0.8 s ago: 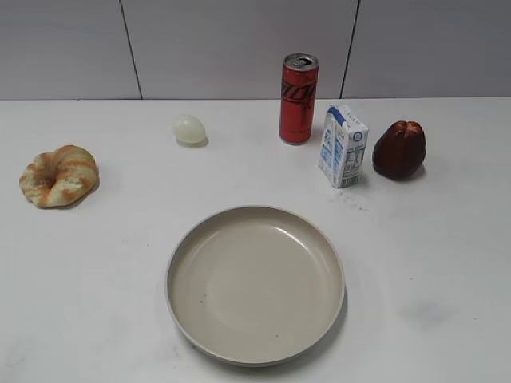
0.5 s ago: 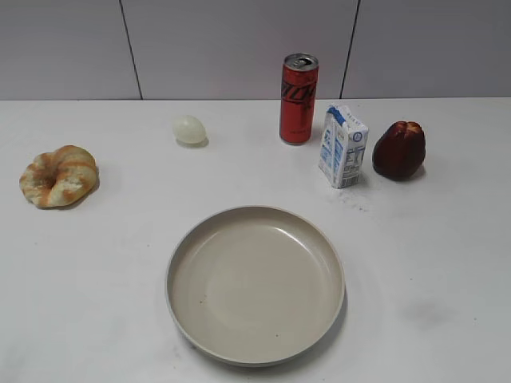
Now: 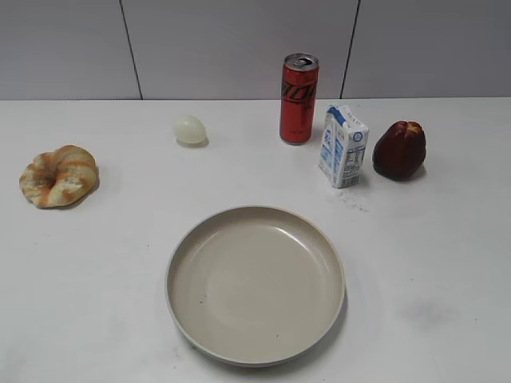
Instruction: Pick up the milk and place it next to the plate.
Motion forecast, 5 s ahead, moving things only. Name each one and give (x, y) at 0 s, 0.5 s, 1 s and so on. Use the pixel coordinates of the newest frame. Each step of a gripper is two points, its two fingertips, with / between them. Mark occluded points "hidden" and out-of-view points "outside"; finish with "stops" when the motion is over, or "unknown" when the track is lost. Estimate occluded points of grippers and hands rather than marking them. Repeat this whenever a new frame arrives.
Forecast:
blue and white milk carton: (343, 146) (343, 146) (343, 146) (343, 146) (343, 146) (339, 144) (312, 134) (285, 123) (205, 130) (112, 161) (101, 232)
robot's right gripper: outside outside (502, 133)/outside (345, 116)/(388, 101) (326, 145)/(359, 134) (331, 148)/(348, 142) (328, 135)/(345, 127) (282, 134)/(295, 120) (212, 108)/(227, 95) (83, 176)/(108, 161) (96, 236)/(125, 226)

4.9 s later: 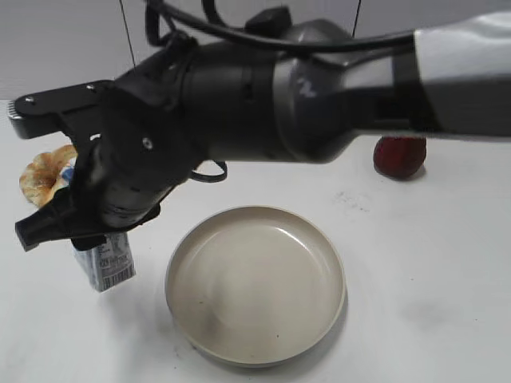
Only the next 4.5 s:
blue and white milk carton: (96, 226) (118, 250) (128, 262) stops
robot's right gripper: (86, 233)/(115, 221) (111, 253)/(139, 247) (103, 255)/(152, 244) (93, 141)/(156, 122) (302, 103)/(349, 89) (478, 122)/outside outside outside stops

